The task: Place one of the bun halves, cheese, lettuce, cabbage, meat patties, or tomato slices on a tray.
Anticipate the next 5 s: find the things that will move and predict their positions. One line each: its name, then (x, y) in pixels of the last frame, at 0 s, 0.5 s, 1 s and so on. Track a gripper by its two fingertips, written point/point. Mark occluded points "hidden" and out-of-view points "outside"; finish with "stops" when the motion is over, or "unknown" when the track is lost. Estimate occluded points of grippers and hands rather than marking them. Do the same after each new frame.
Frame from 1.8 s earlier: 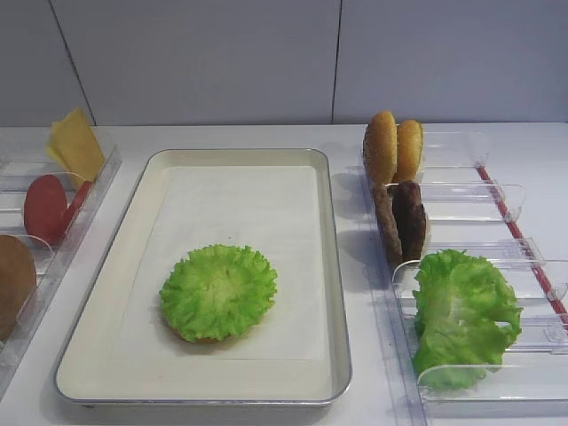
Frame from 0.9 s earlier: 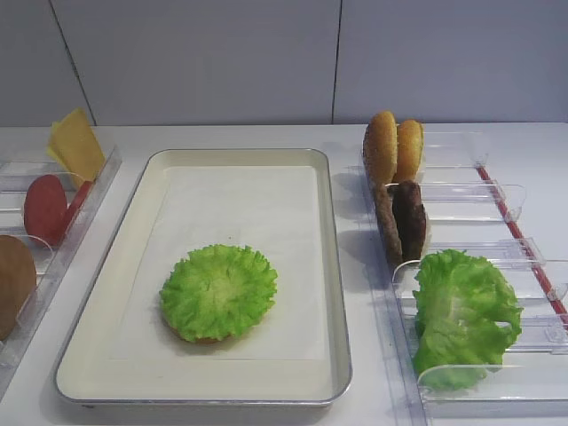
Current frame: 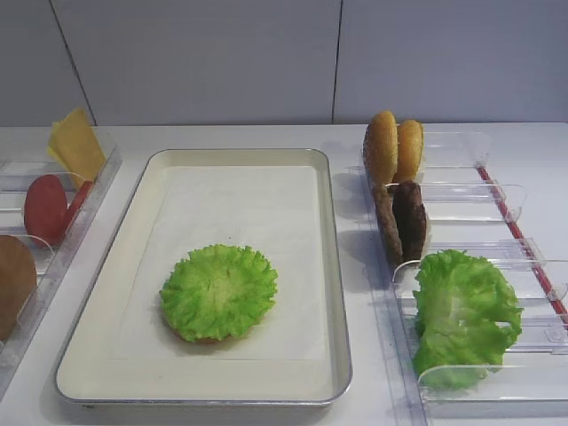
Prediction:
red tomato slice: (73, 211) (73, 211) (73, 211) (73, 211) (73, 211) (73, 211) (73, 211) (70, 210) (69, 207) (84, 192) (134, 192)
robot's left gripper: outside outside outside (46, 180)/(85, 195) (60, 185)/(98, 200) (67, 202)/(100, 217) (75, 203)/(98, 212) (77, 204)/(82, 206) (68, 196)/(73, 198) (91, 179)/(96, 181) (134, 179)/(139, 180)

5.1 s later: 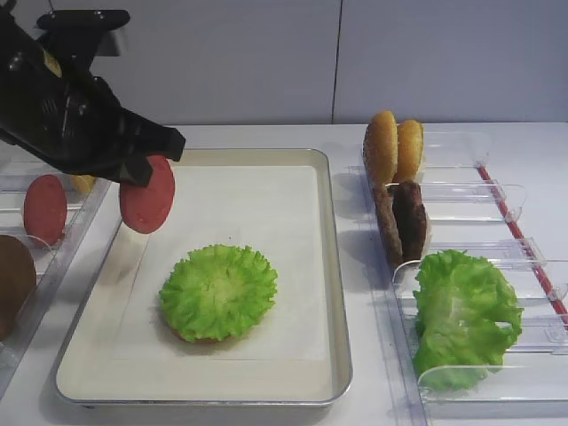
red tomato slice: (147, 193) (213, 185) (207, 220) (208, 248) (211, 262) (210, 269) (209, 278) stops
robot's left gripper: (142, 179)/(146, 180) (201, 169)/(204, 168) (195, 217)/(197, 215) (194, 222)/(196, 220) (199, 244)/(202, 243) (198, 253)/(201, 251) (196, 264)/(199, 263) (190, 270)/(203, 262) (173, 233)/(205, 218) (161, 223)/(198, 221) (48, 125)/(98, 140)

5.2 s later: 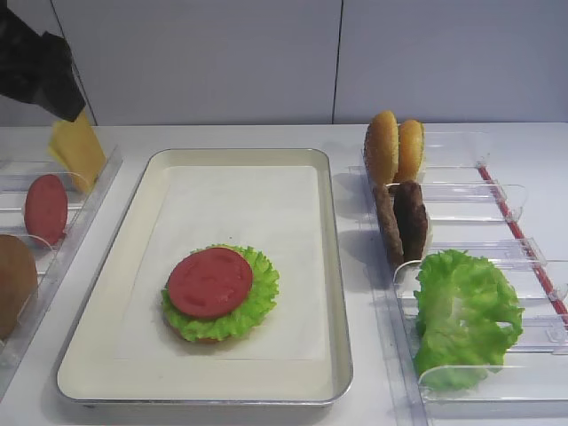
robot's left gripper: (14, 87)/(69, 104) outside outside outside outside stops

